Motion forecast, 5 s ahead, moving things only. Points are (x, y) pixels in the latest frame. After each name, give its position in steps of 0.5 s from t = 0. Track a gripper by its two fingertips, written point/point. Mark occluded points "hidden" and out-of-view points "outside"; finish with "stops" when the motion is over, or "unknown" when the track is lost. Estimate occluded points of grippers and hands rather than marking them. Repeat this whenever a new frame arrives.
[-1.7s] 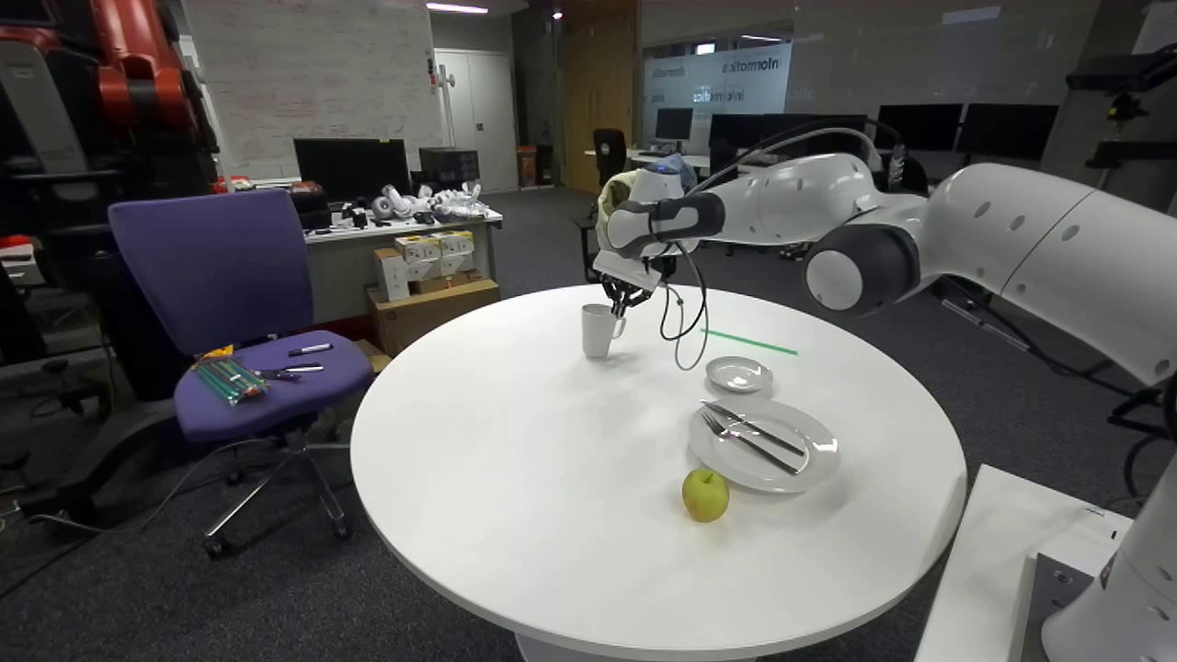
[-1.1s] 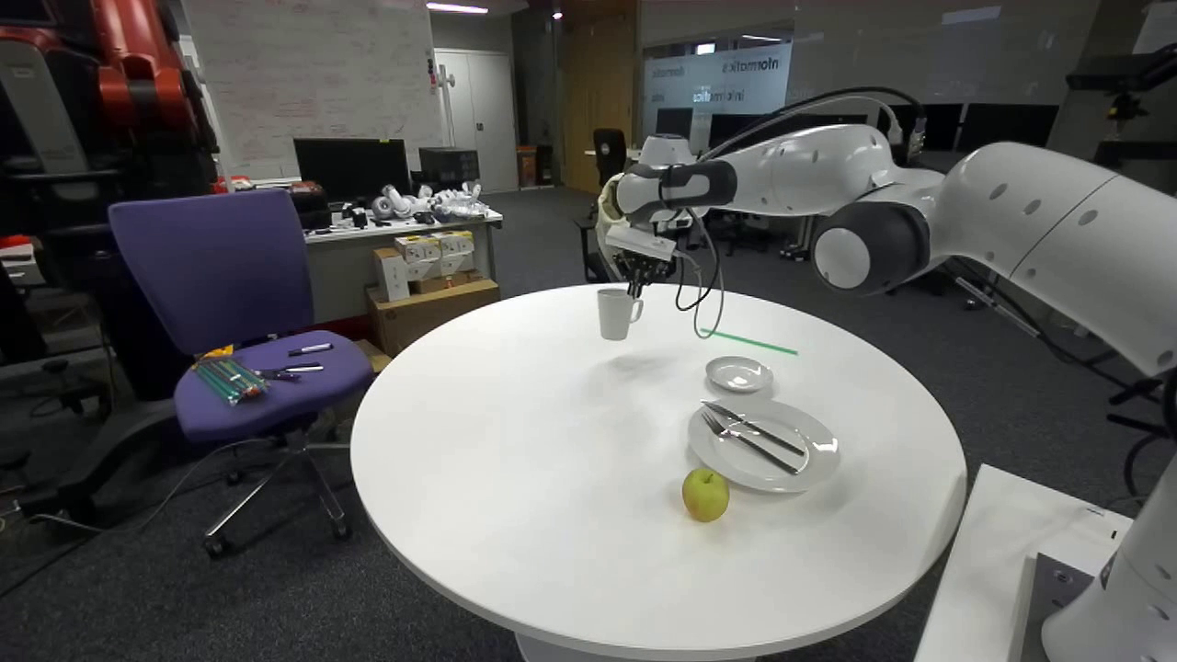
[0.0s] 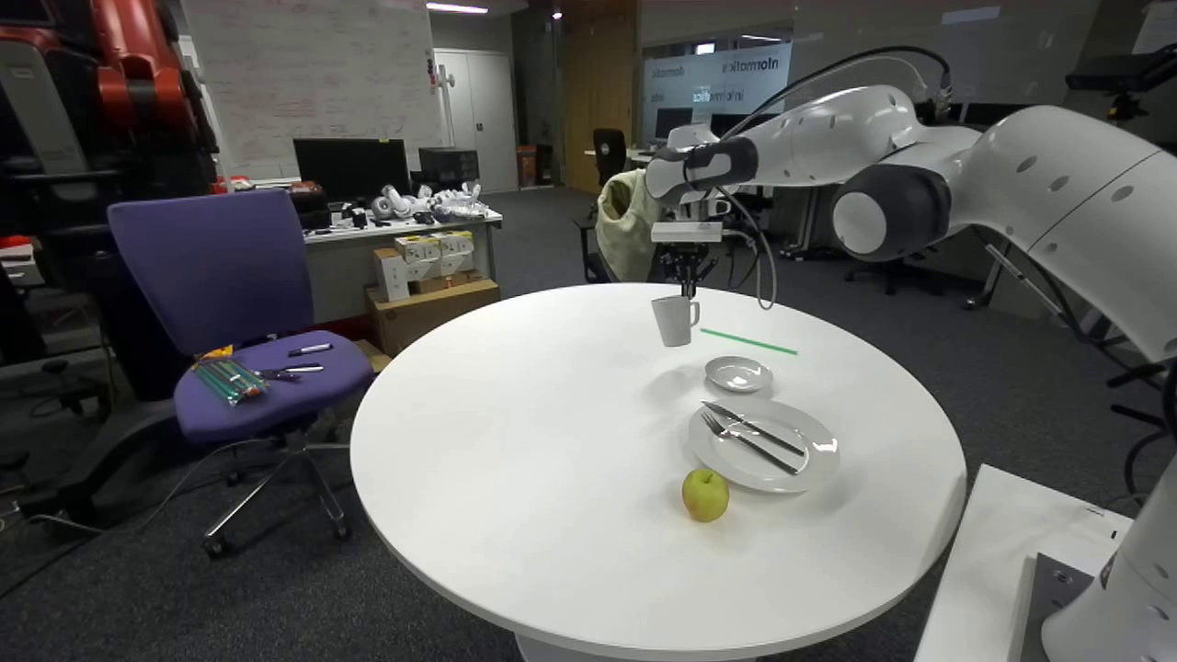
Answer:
white mug: (673, 320) (673, 320) (686, 326) (703, 332) (713, 333) (712, 330) (714, 335) (717, 341) (721, 346) (730, 339) (735, 341)
gripper: (691, 298)/(689, 298) (691, 296)/(689, 296) (703, 303)/(701, 303) (723, 308)/(721, 308) (733, 308)/(730, 308) (732, 305)/(730, 305) (735, 313)/(732, 313) (738, 318)/(736, 318) (742, 323)/(739, 323) (750, 317)/(748, 317) (757, 320)/(755, 320)

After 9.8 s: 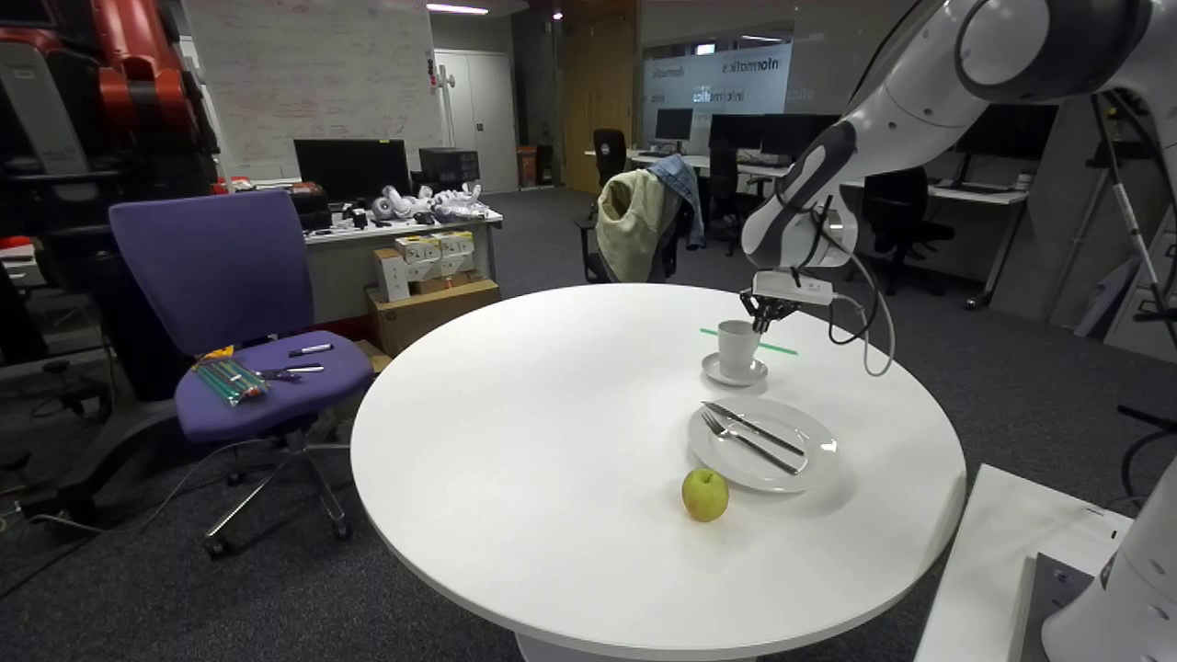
gripper: (760, 331)/(757, 331) (765, 333)/(755, 332) (779, 330)/(746, 324) (802, 321)/(760, 311) (843, 328)/(799, 329) (841, 340)/(804, 350) (841, 340)/(804, 350) (830, 338)/(795, 350) (798, 348)/(766, 365) (783, 373)/(755, 393) (786, 390)/(760, 412)

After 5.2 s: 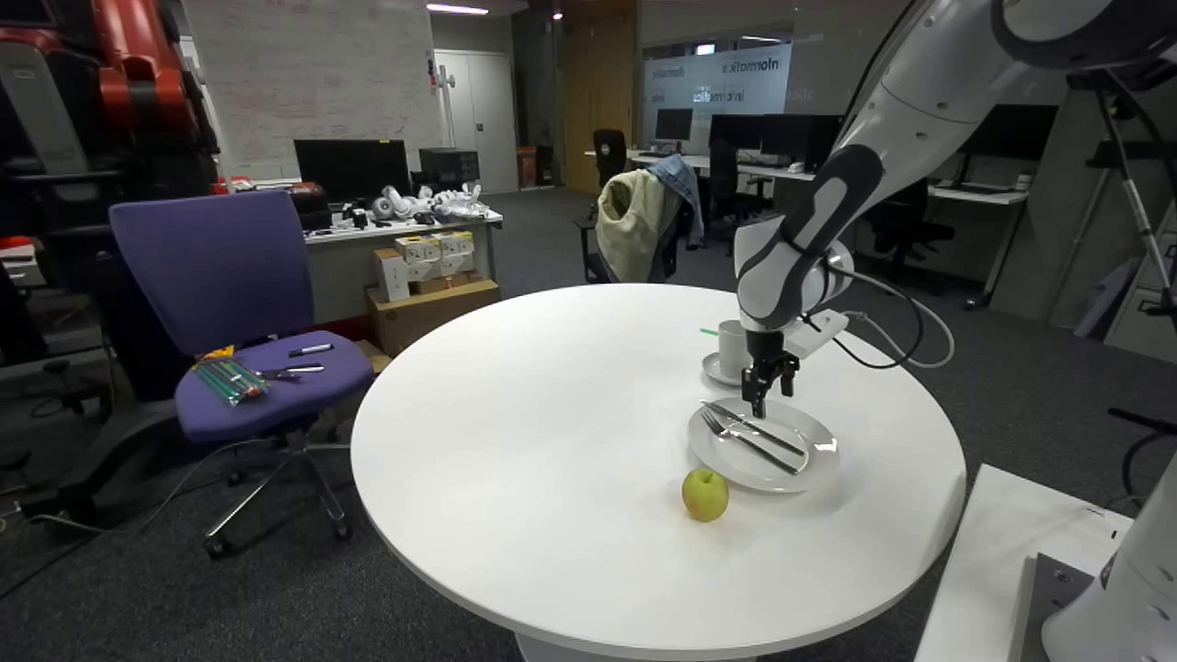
gripper: (786, 395)/(761, 416) (784, 397)/(760, 419) (782, 402)/(758, 424) (774, 410)/(750, 432) (773, 414)/(751, 433) (770, 418)/(755, 432) (767, 422)/(759, 430) (764, 425)/(761, 427) (764, 425)/(761, 427) (768, 420)/(766, 423) (775, 405)/(772, 407)

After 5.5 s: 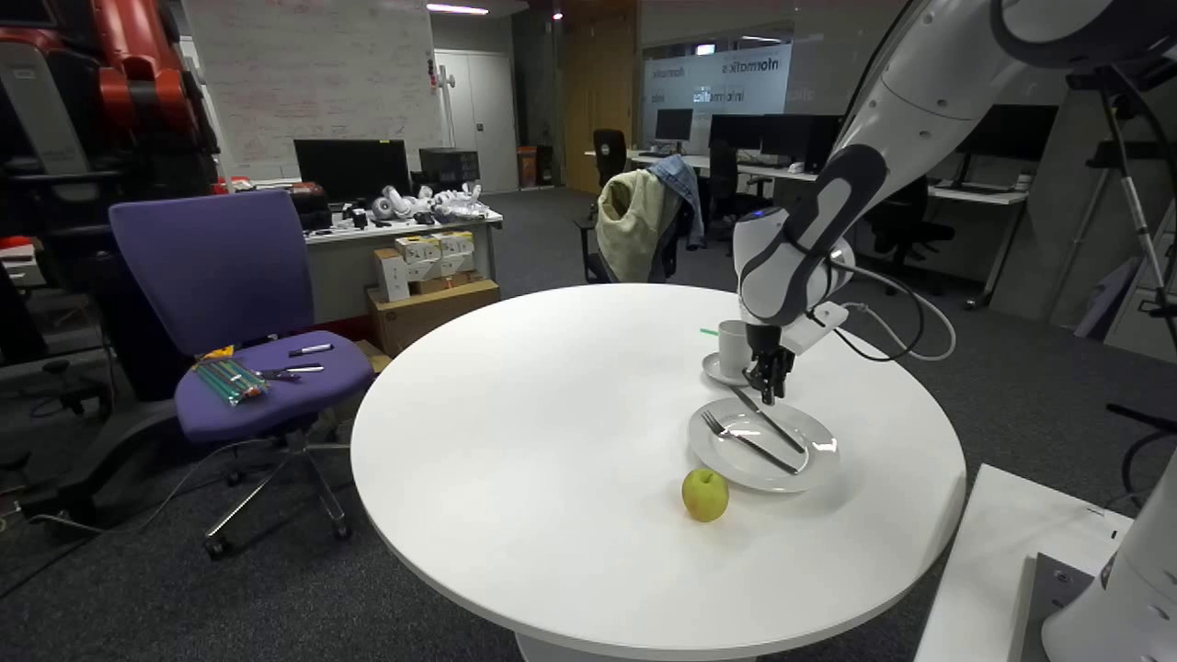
gripper: (778, 395)/(769, 403) (785, 390)/(759, 409) (785, 394)/(755, 411) (787, 398)/(755, 413) (787, 401)/(754, 416) (781, 407)/(757, 418) (771, 410)/(764, 414) (778, 405)/(755, 416) (777, 409)/(755, 419) (772, 413)/(753, 422) (762, 415)/(758, 417)

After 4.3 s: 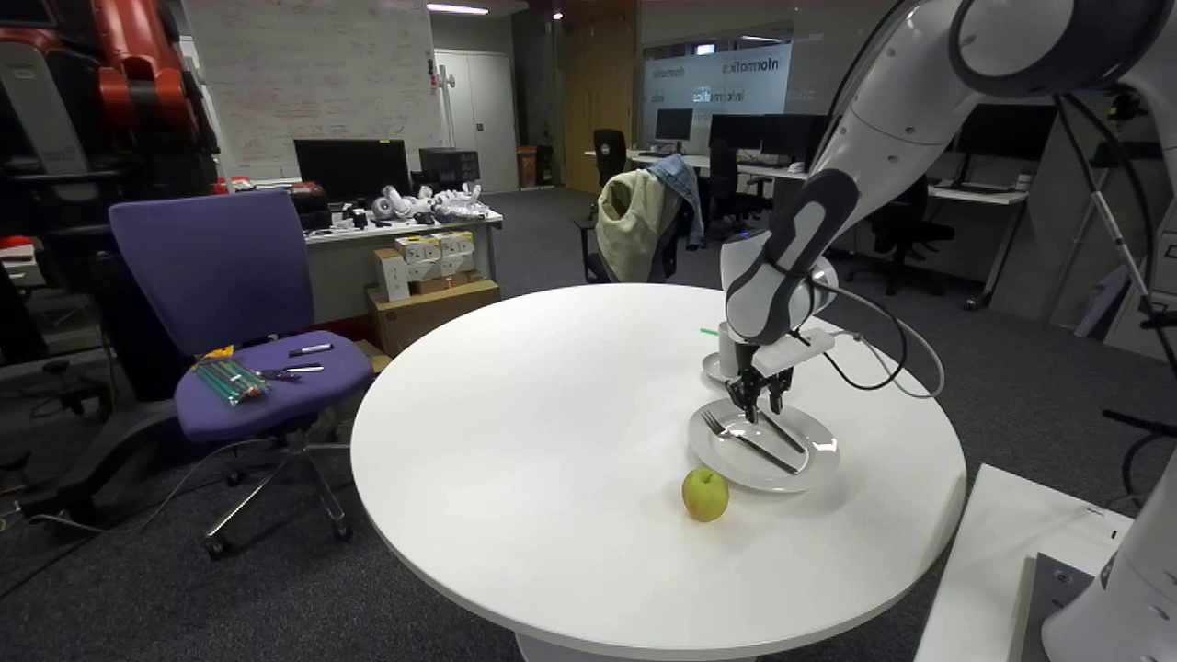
metal table knife: (767, 419) (768, 415) (768, 412) (771, 407) (796, 389) (803, 374) (794, 381) (785, 388) stops
gripper: (775, 411)/(754, 422) (764, 415)/(757, 418) (762, 414)/(758, 416) (766, 402)/(762, 404) (795, 388)/(792, 391) (801, 370)/(799, 373) (793, 373)/(791, 376) (780, 386)/(778, 389) stops

